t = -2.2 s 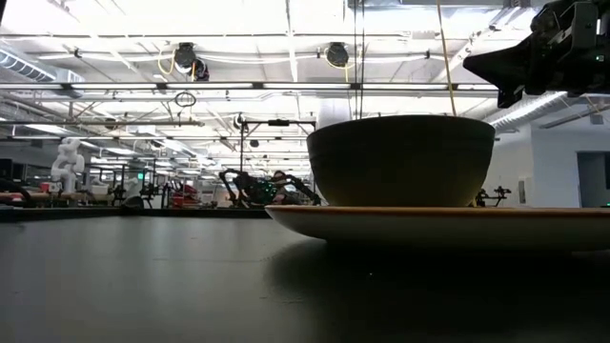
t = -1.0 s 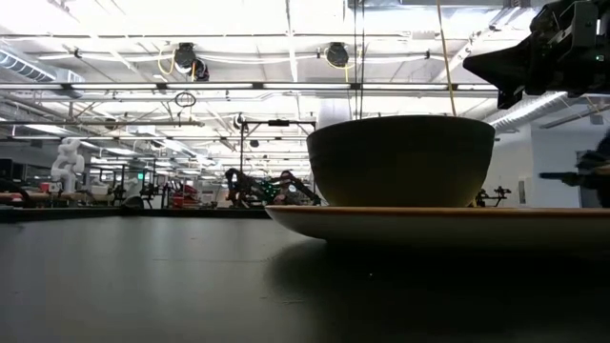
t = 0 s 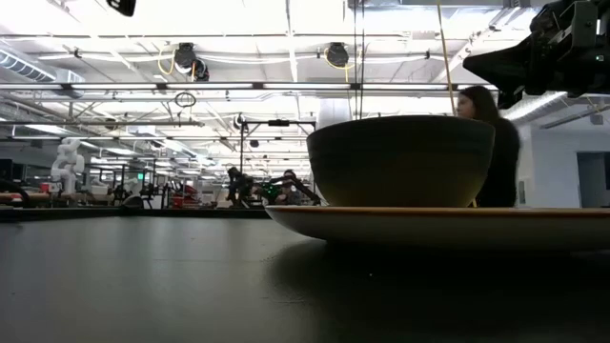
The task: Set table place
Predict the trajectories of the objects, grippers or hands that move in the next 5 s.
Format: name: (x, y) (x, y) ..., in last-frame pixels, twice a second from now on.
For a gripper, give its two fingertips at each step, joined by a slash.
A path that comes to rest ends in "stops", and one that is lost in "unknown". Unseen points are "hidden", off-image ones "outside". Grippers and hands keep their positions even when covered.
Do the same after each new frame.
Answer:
left gripper: (133, 0)/(130, 0) (132, 1)/(130, 0) (134, 18)/(132, 13) (137, 38)/(135, 33) (141, 58)/(139, 53) (143, 62)/(141, 57) (147, 48)/(145, 43) (152, 31)/(150, 26) (152, 32)/(150, 26) (152, 34)/(151, 29) (152, 37)/(150, 32)
right gripper: (464, 60)/(463, 65) (464, 60)/(463, 65) (464, 60)/(463, 65) (464, 58)/(463, 63) (458, 54)/(458, 60) (449, 40)/(451, 48) (435, 38)/(439, 47) (421, 50)/(427, 59) (425, 76)/(436, 84) (438, 139)/(453, 143) (427, 145)/(451, 150)

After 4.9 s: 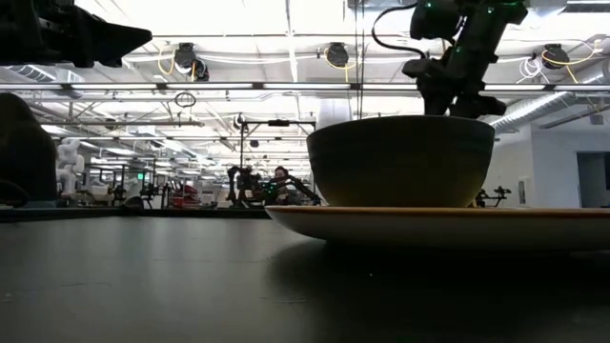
right gripper: (425, 141)/(448, 146) (434, 162)/(461, 166) (441, 183)/(471, 185) (444, 202)/(472, 203) (447, 220)/(473, 220) (448, 224)/(473, 224) (448, 225)/(473, 225) (441, 224)/(467, 224) (433, 221)/(459, 222) (441, 198)/(467, 201) (439, 209)/(464, 211)

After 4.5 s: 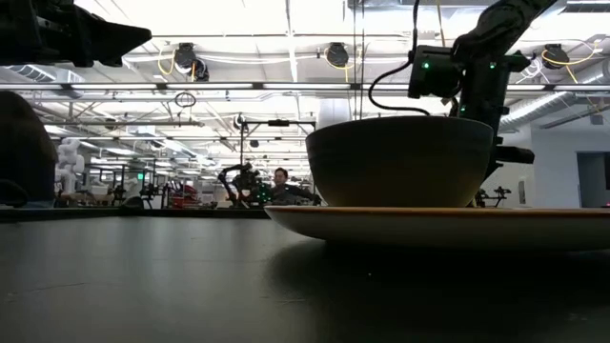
right gripper: (441, 198)/(467, 201) (439, 209)/(464, 211) (436, 221)/(462, 222) (436, 223)/(461, 224) (431, 222)/(457, 222) (431, 222)/(457, 222) (437, 222)/(443, 222) (437, 221)/(447, 221) (440, 215)/(469, 215) (424, 195)/(446, 195) (421, 197)/(444, 197)

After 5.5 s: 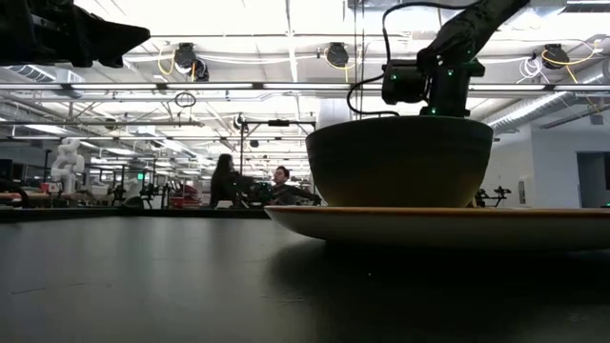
fork with blue handle: hidden hidden hidden hidden hidden hidden hidden hidden (456, 198) (461, 195) (475, 187)
right gripper: (423, 199)/(446, 199) (424, 208)/(445, 208) (425, 216)/(445, 216) (429, 220)/(441, 220) (433, 220)/(437, 220) (434, 219)/(439, 219) (439, 216)/(443, 216) (442, 211)/(446, 211) (439, 200)/(443, 200) (443, 197)/(447, 197) (453, 189)/(457, 189)

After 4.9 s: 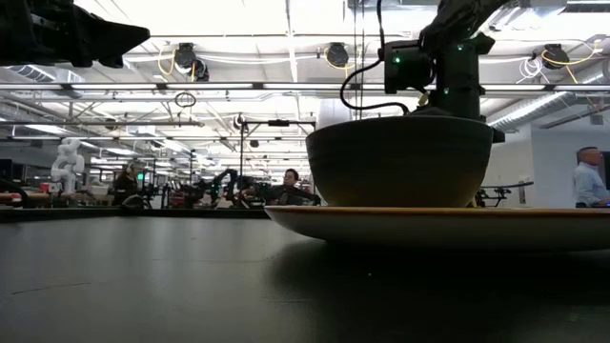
fork with blue handle: (475, 187) (476, 186) (486, 163) (516, 157) (524, 160) (534, 155) (543, 150) (551, 158) (559, 167) (566, 176) (564, 182)
right gripper: (453, 190)/(457, 190) (454, 189)/(457, 189) (464, 165)/(468, 165) (492, 161)/(496, 160) (495, 164)/(499, 163) (498, 160)/(503, 159) (502, 156)/(507, 155) (511, 165)/(516, 164) (520, 173)/(526, 172) (529, 181)/(535, 180) (532, 186)/(538, 185)

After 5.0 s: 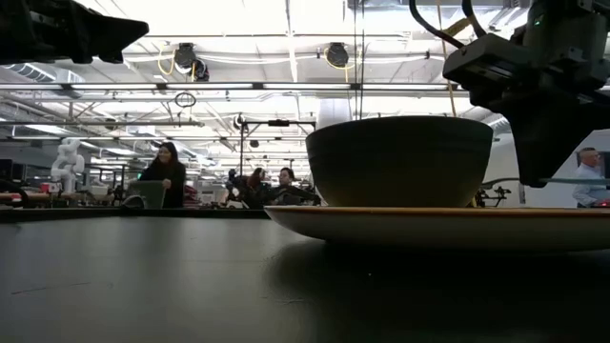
green ceramic bowl: (399, 166) (399, 166) (399, 166) (399, 166) (399, 166) (399, 166) (399, 166) (396, 165) (392, 164) (390, 163) (386, 164)
right gripper: (532, 186)/(538, 185) (521, 188)/(527, 187) (519, 201)/(525, 199) (517, 213)/(523, 212) (514, 221)/(519, 219) (506, 222)/(512, 220) (504, 222)/(510, 220) (499, 222)/(506, 220) (495, 222)/(502, 220) stops

